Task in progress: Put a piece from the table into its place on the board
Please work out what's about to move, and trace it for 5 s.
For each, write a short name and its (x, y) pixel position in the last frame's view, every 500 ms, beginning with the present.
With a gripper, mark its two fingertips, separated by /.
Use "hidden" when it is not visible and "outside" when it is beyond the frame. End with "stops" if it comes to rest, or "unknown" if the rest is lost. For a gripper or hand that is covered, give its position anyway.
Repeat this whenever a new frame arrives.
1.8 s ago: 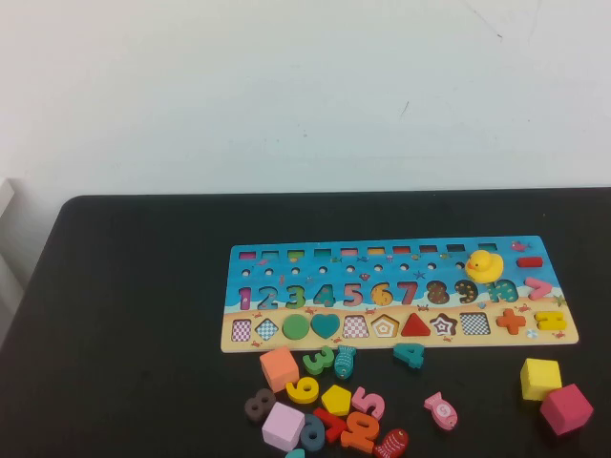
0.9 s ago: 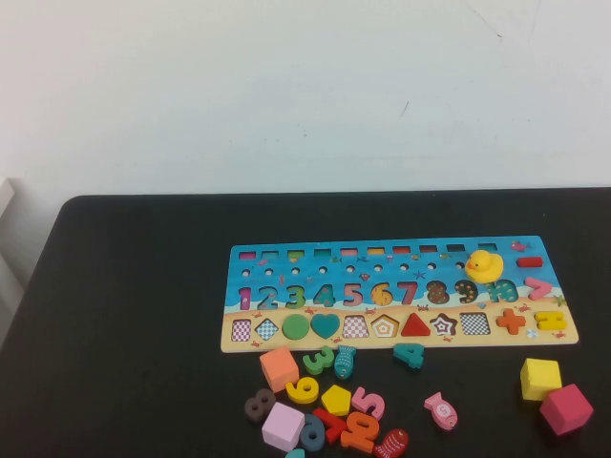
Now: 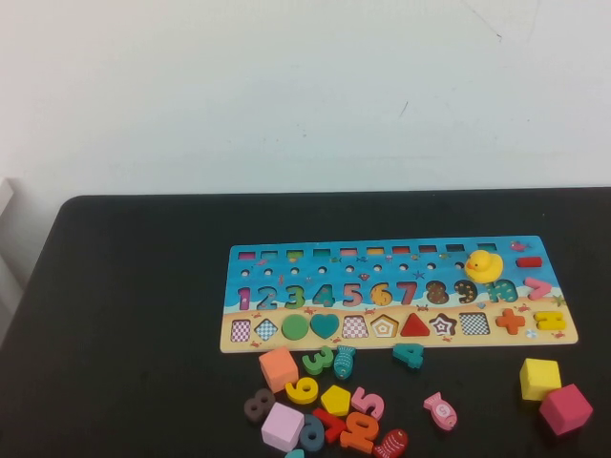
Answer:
yellow pentagon piece: (336, 400) (336, 400) (336, 400) (336, 400) (336, 400) (336, 400) (336, 400) (336, 400) (338, 401) (342, 395) (359, 363)
robot's left gripper: outside (50, 398)/(50, 398) (132, 348)/(132, 348) (243, 301)/(243, 301) (321, 350)/(321, 350) (326, 373)/(347, 411) (331, 379)/(352, 413) (317, 376)/(336, 409) (326, 377)/(345, 409) (331, 392)/(345, 414) (355, 334)/(369, 354)

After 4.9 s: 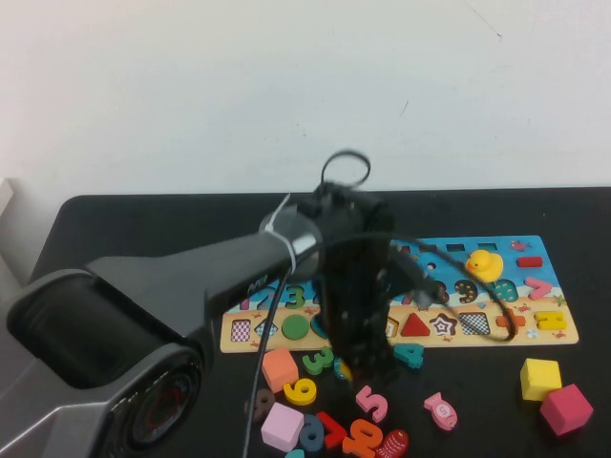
yellow pentagon piece: (355, 368) (375, 344) (386, 329) stops
robot's left gripper: (344, 357)/(358, 377) (379, 302)/(394, 322) (375, 326)/(392, 344) (379, 317)/(397, 333) (369, 318)/(387, 334) (373, 317)/(394, 335) (378, 291)/(403, 311) (375, 306)/(375, 307) (355, 302)/(355, 302) (350, 324)/(350, 324) (365, 326)/(365, 326)

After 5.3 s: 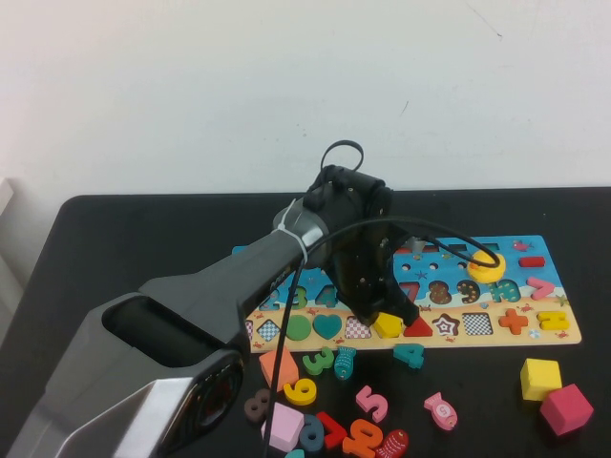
robot's left gripper: (370, 320)/(370, 320) (374, 313)/(374, 313) (388, 308)/(388, 308) (375, 296)/(375, 296) (417, 225)/(417, 225) (427, 191)/(427, 191) (171, 244)/(171, 244) (11, 308)/(11, 308) outside outside outside

